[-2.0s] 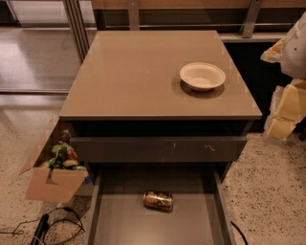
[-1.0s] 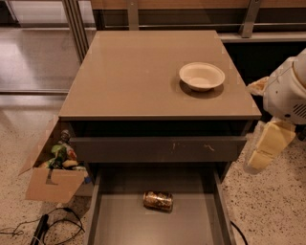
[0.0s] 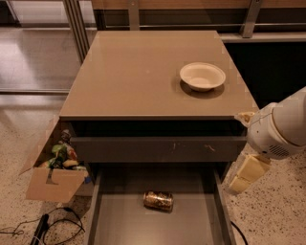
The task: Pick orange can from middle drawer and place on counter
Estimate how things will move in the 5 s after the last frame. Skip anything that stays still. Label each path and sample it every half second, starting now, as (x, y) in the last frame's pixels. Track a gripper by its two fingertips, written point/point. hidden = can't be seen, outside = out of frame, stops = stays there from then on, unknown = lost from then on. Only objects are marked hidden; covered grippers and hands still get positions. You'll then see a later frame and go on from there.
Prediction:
robot gripper with yellow fingers: (235, 116)/(229, 193) (218, 132)/(215, 205) (201, 147)/(196, 212) (195, 156)/(186, 217) (195, 161)/(185, 218) (190, 165)/(180, 217) (176, 172)/(167, 221) (167, 178)/(159, 225) (163, 181)/(154, 227) (161, 183)/(153, 228) (163, 186)/(154, 230)

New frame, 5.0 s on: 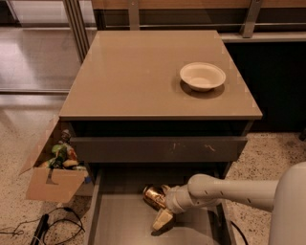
orange can: (156, 198) (150, 200) (142, 200) (140, 204) (138, 206) (138, 206) stops
robot gripper with yellow fingers: (163, 186)/(154, 230) (158, 193)/(151, 222) (153, 203)/(151, 210) (153, 203)/(152, 210) (155, 199)/(152, 215) (159, 192)/(153, 222) (163, 185)/(153, 230) (158, 185)/(149, 232) (148, 188)/(140, 237) (147, 188)/(137, 235) (144, 191)/(136, 230)

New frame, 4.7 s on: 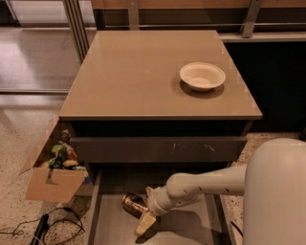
orange can: (137, 206) (136, 207) (134, 209) (134, 209) (134, 208) (137, 206) (146, 203) (163, 187) (170, 177) (163, 158) (143, 125)
robot gripper with yellow fingers: (146, 188)/(136, 234) (143, 193)/(136, 227) (141, 199)/(135, 220) (141, 199)/(135, 220) (140, 198)/(135, 219) (143, 197)/(138, 218) (152, 194)/(147, 216) (169, 177)/(165, 200) (175, 166)/(172, 190) (168, 146)/(166, 174) (150, 107)/(149, 143)

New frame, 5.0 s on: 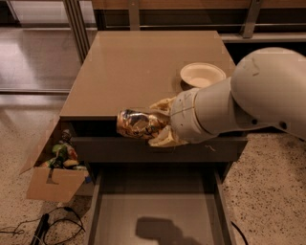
orange can: (143, 125) (140, 119) (137, 102) (134, 79) (131, 56) (127, 59) (126, 66) (127, 74) (134, 80) (136, 84) (136, 86)
robot gripper with yellow fingers: (150, 107)/(149, 143) (147, 100)/(146, 137) (144, 84)/(144, 119) (141, 62)/(142, 96) (138, 40)/(140, 72) (133, 43)/(135, 74) (131, 51)/(133, 79) (131, 59)/(133, 86) (139, 66)/(140, 91) (140, 70)/(142, 95) (141, 67)/(145, 101)

